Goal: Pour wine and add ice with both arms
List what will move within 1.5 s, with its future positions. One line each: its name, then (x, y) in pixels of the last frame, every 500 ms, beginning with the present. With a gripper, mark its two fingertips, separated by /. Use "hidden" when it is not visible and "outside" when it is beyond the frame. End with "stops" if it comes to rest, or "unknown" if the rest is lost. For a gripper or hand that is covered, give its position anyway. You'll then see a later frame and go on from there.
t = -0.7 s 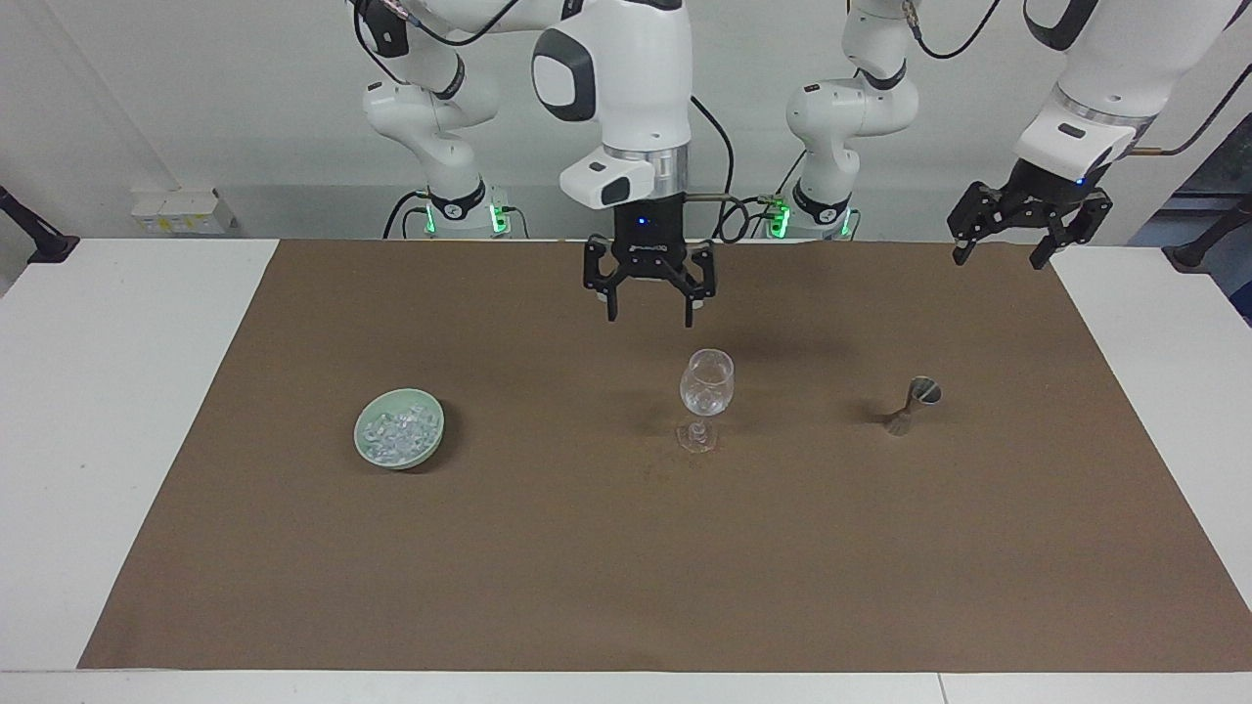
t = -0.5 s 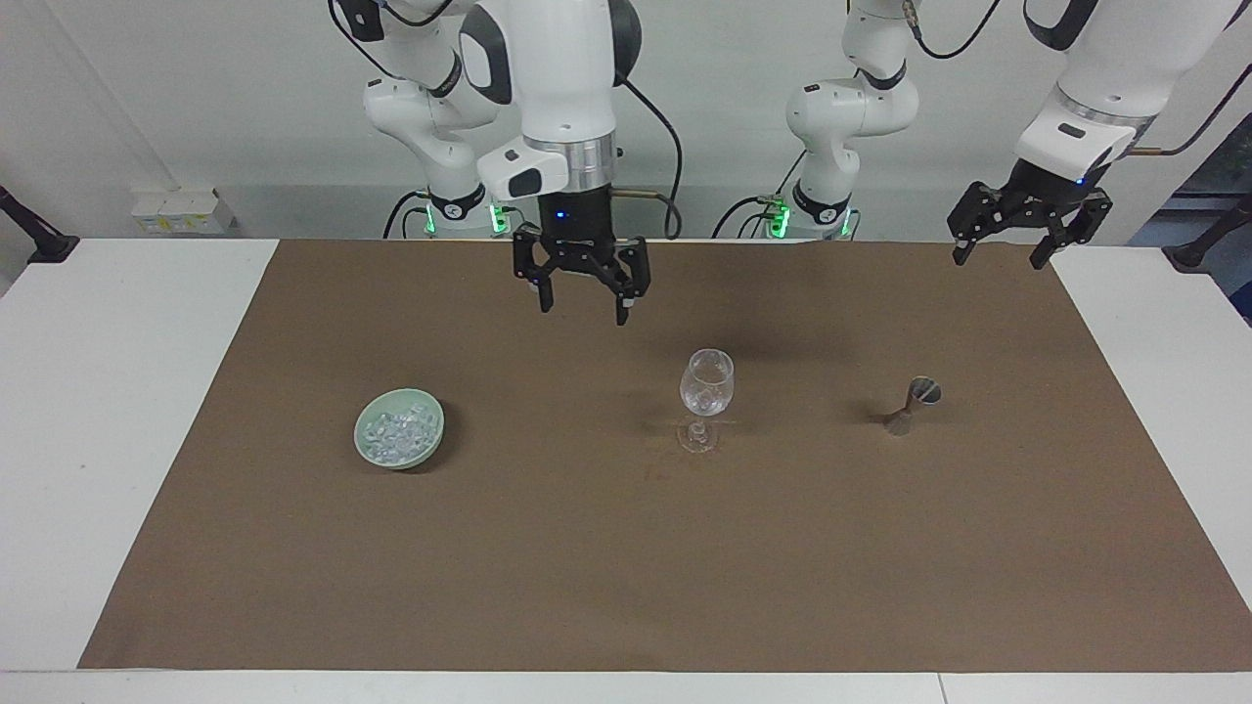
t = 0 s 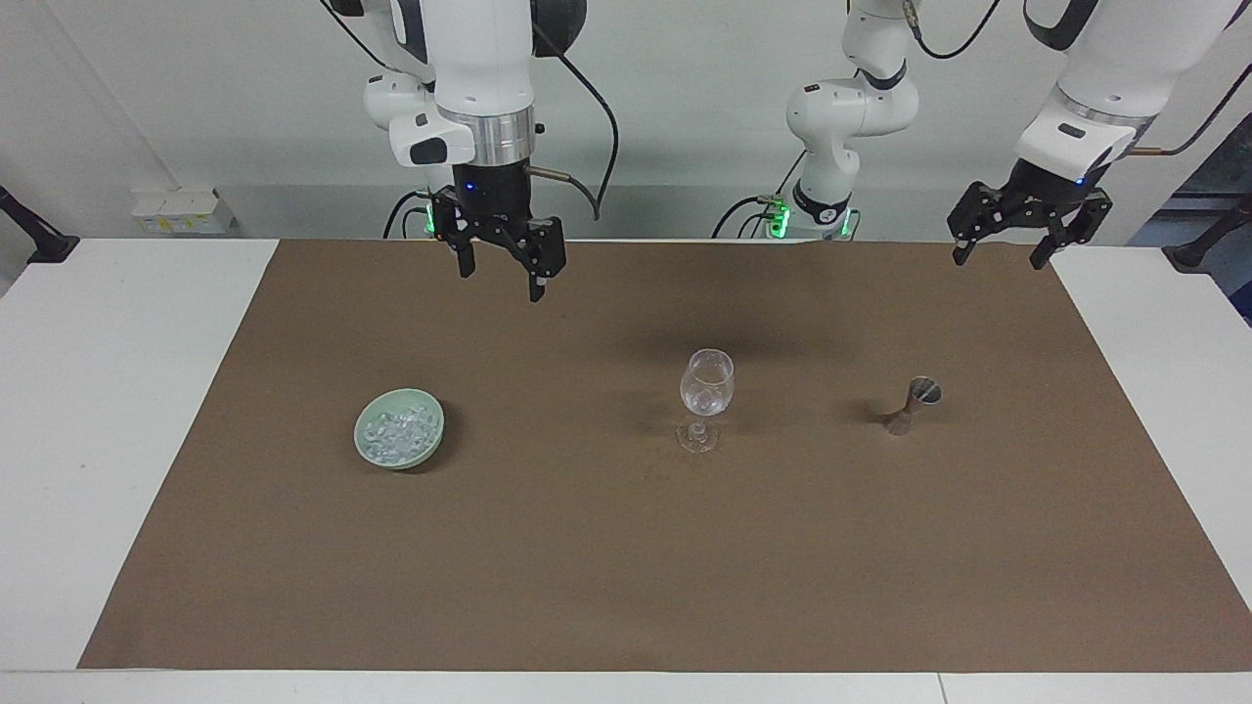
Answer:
robot's right gripper: (470, 274)/(534, 296) (376, 227)/(442, 248) (298, 180)/(365, 196) (298, 184)/(366, 197)

